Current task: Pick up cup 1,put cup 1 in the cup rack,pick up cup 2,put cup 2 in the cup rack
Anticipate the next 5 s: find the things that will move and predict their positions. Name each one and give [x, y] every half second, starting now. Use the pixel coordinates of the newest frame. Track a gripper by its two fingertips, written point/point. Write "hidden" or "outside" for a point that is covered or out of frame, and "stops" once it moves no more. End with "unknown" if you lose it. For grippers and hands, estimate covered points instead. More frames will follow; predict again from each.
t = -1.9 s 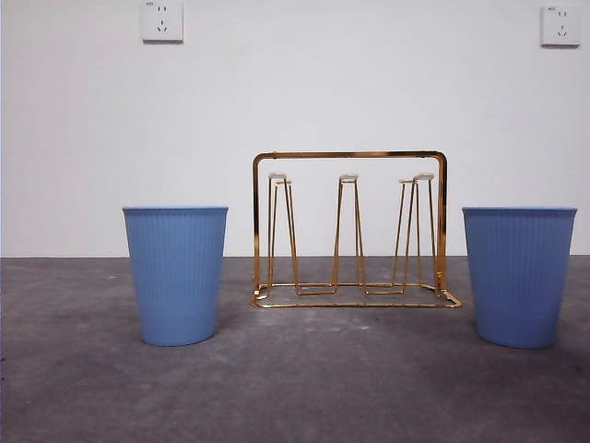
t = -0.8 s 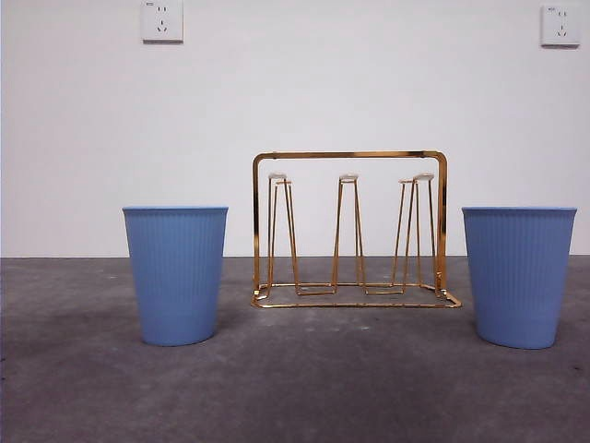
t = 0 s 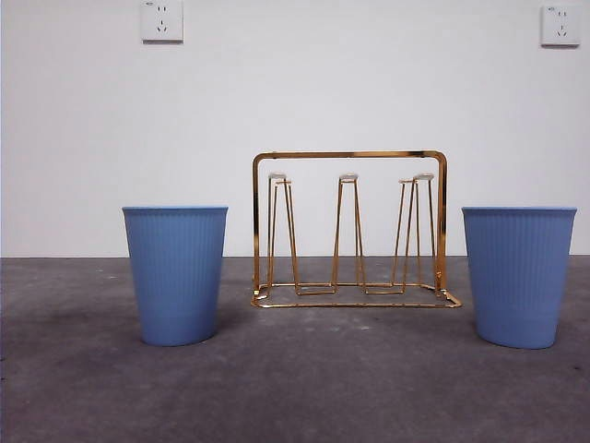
blue ribbed cup: [518, 274] [518, 274] [517, 268] [481, 123] hidden hidden hidden hidden hidden hidden hidden
right gripper: outside [544, 96]/[588, 109] [505, 235]/[574, 248] [509, 107]/[532, 115] outside outside outside outside outside outside outside

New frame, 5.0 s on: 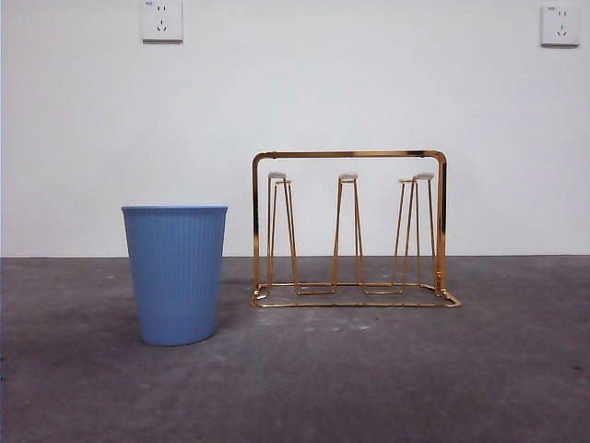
blue ribbed cup: hidden hidden [399, 7] [411, 56] [416, 97] [420, 125] [423, 158] [423, 190] [424, 192] [424, 191] [426, 183]
left gripper: outside outside outside outside [387, 90]/[444, 76] [392, 116]/[450, 107] [395, 148]/[453, 144] [395, 177]/[453, 178] [396, 179]/[454, 180] [396, 179]/[455, 179] [395, 171]/[456, 169]

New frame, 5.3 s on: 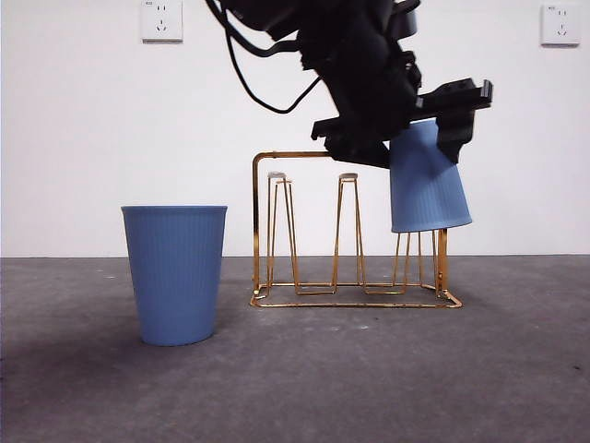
blue ribbed cup: [427, 177] [424, 181] [419, 194] [418, 202] [422, 220] stops
left gripper: [395, 167]/[456, 162] [392, 171]/[453, 164] [388, 182]/[448, 179] [387, 190]/[447, 188] [389, 195]/[459, 190] [384, 208]/[458, 204] [379, 170]/[456, 155] [374, 134]/[455, 108] outside outside outside
right gripper: outside outside outside outside outside outside outside outside outside [206, 156]/[270, 184] [208, 239]/[245, 254]

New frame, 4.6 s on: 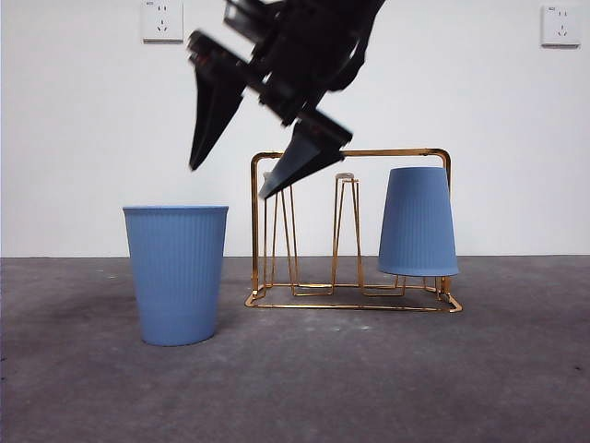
blue ribbed cup: [176, 272] [186, 269] hidden hidden hidden hidden hidden hidden hidden hidden [254, 30]
right gripper: [193, 169]/[261, 197] [210, 249]/[242, 262] outside outside outside outside outside outside outside outside outside

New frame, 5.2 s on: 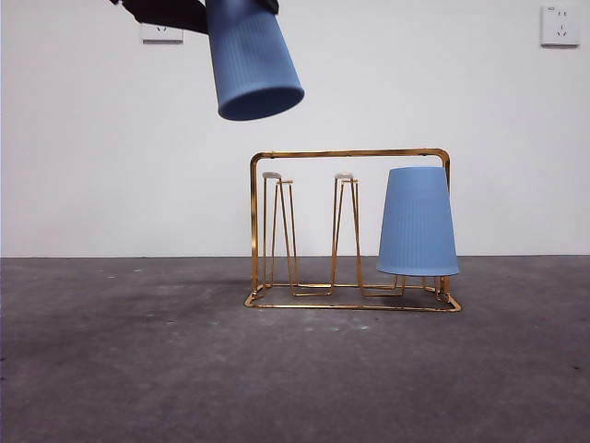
blue ribbed cup: [251, 57] [272, 116] [272, 153] [270, 188] [266, 216] [264, 219] stops
left gripper: [216, 33]/[277, 13] [242, 95]/[298, 84] [243, 129]/[298, 124] [243, 164]/[297, 163] [239, 197]/[296, 199] [231, 215]/[295, 218] [219, 210]/[288, 210] [184, 156]/[256, 137] [158, 79]/[232, 22] outside outside

